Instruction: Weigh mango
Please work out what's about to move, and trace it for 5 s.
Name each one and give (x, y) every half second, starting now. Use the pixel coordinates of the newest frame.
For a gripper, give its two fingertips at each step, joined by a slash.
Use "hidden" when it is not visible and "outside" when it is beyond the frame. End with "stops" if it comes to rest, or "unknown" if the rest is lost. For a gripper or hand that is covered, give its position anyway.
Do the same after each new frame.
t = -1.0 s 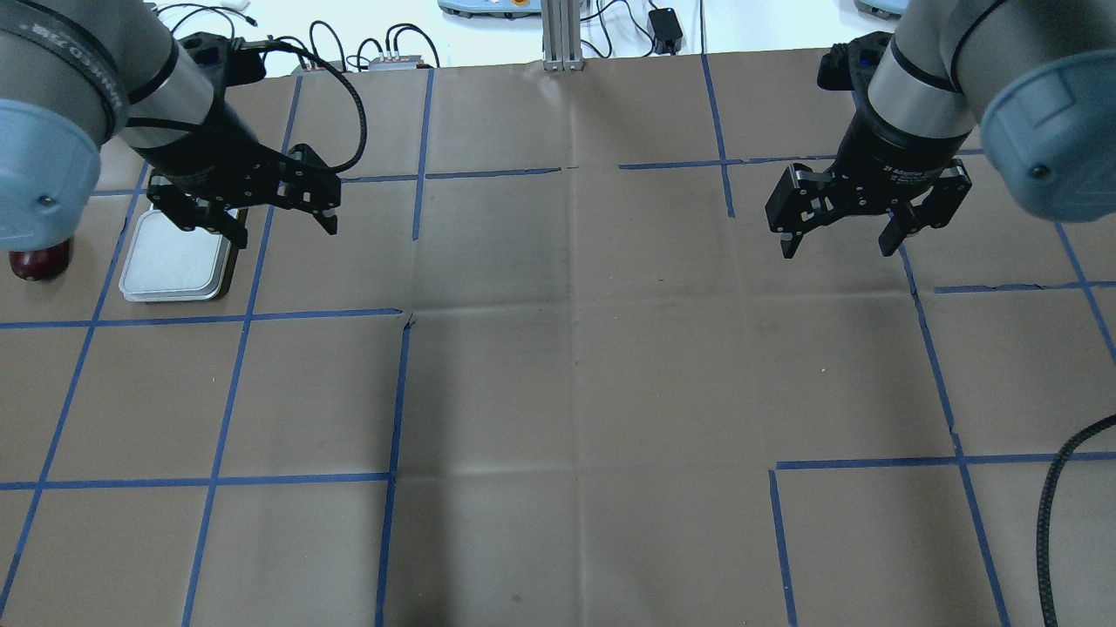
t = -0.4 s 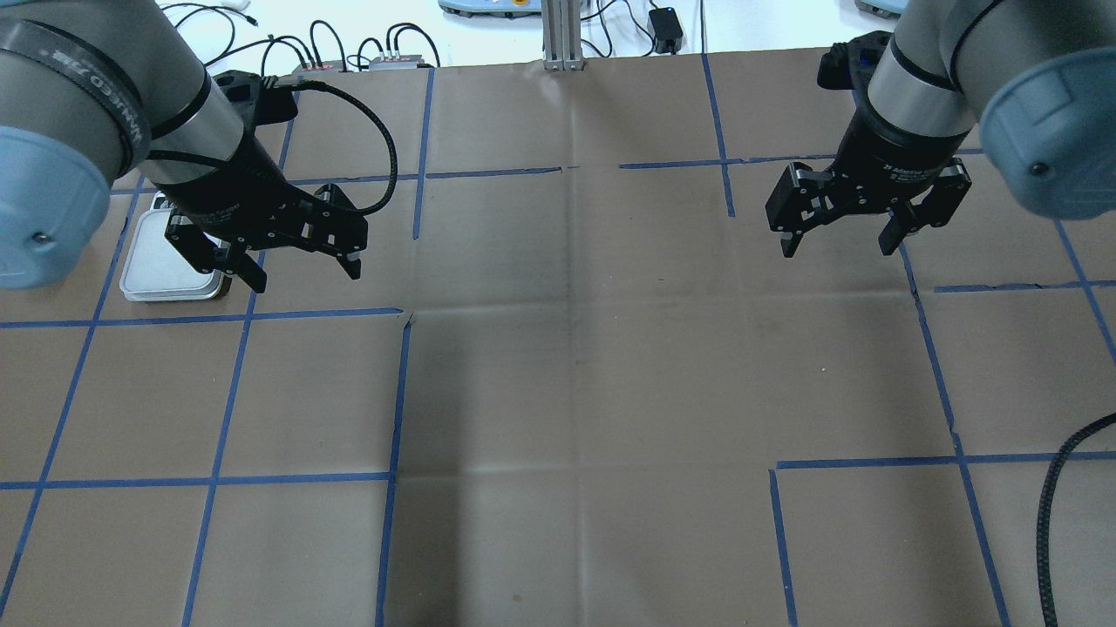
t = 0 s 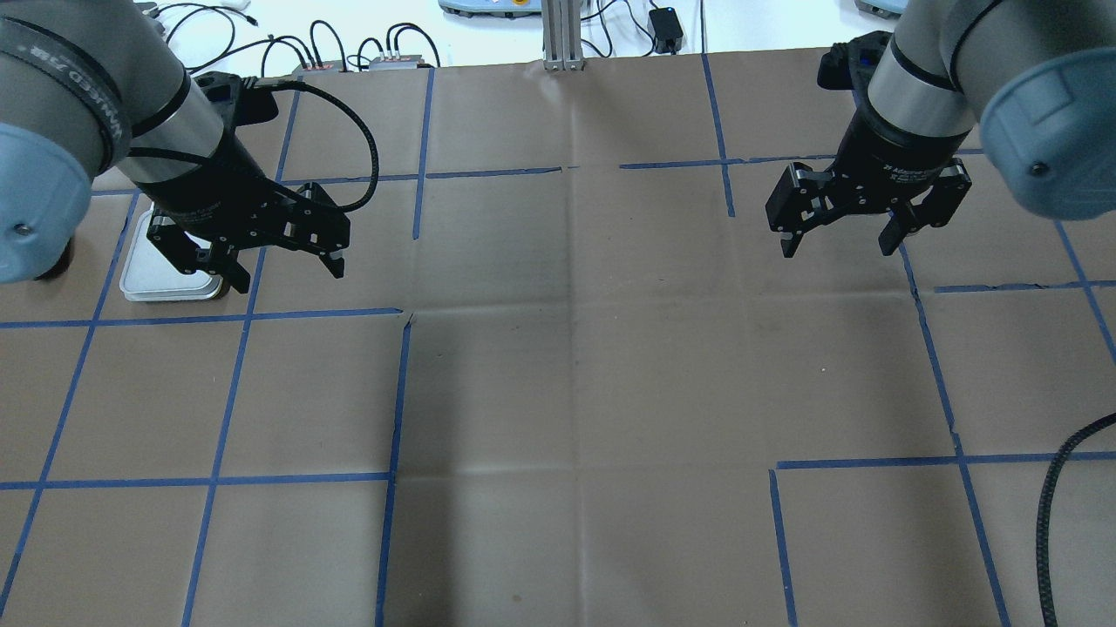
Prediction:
red-yellow mango: (40, 244) (40, 244) (40, 244) (40, 244) (40, 244) (23, 246) (58, 233) (122, 228) (167, 235) stops
robot's left gripper: (246, 281)/(332, 267) (146, 265)/(225, 250) (37, 227)/(105, 215) outside/(46, 192) outside/(49, 215) (7, 250)/(46, 245) (19, 224)/(57, 221) (114, 228)/(151, 225) (148, 230)/(187, 229) (104, 192)/(165, 192) (109, 145)/(181, 147)

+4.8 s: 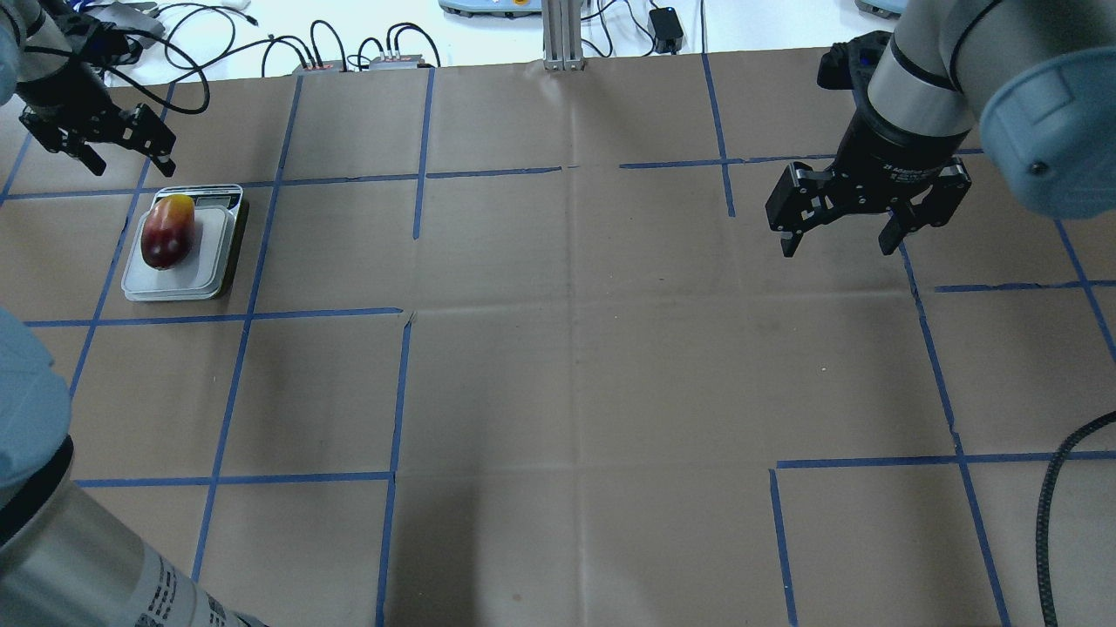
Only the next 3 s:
robot's left gripper: (95, 157)/(163, 159) (164, 174)/(242, 171) (214, 240)/(296, 233) (205, 234)/(291, 228) (231, 237)/(315, 231) (249, 238)/(334, 234) (251, 244)/(335, 239)

